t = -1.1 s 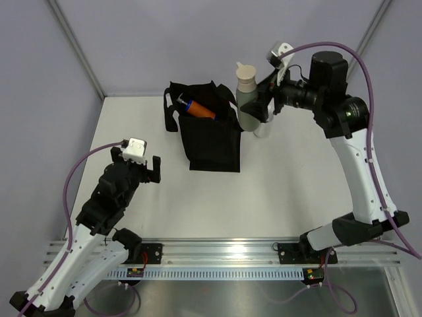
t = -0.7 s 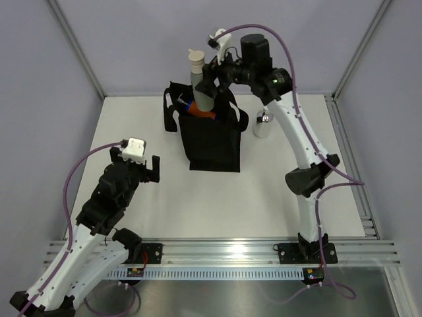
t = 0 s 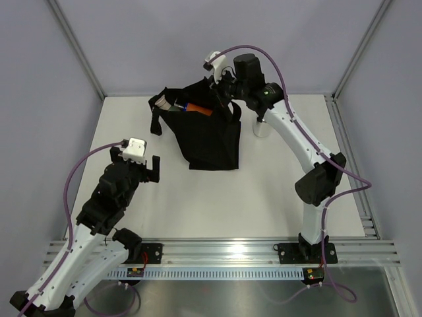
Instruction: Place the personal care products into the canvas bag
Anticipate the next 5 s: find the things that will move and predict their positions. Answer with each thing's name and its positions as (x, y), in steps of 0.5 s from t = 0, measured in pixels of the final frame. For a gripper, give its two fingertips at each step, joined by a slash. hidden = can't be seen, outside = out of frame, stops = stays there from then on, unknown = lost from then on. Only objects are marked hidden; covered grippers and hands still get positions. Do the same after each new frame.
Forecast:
shiny silver bottle with white cap: (263, 123) (263, 123) hidden (263, 123) (259, 115) (242, 93) (191, 74) hidden hidden hidden hidden
robot's right gripper: (208, 95)/(208, 95) (249, 83)/(268, 78) (254, 127)/(273, 124) (254, 120)/(273, 119) (255, 123)/(272, 122) (239, 88)/(256, 78) (185, 72)/(200, 57) (196, 105)/(208, 91) (205, 115)/(216, 100) (204, 122)/(217, 107) (228, 93)/(246, 74)

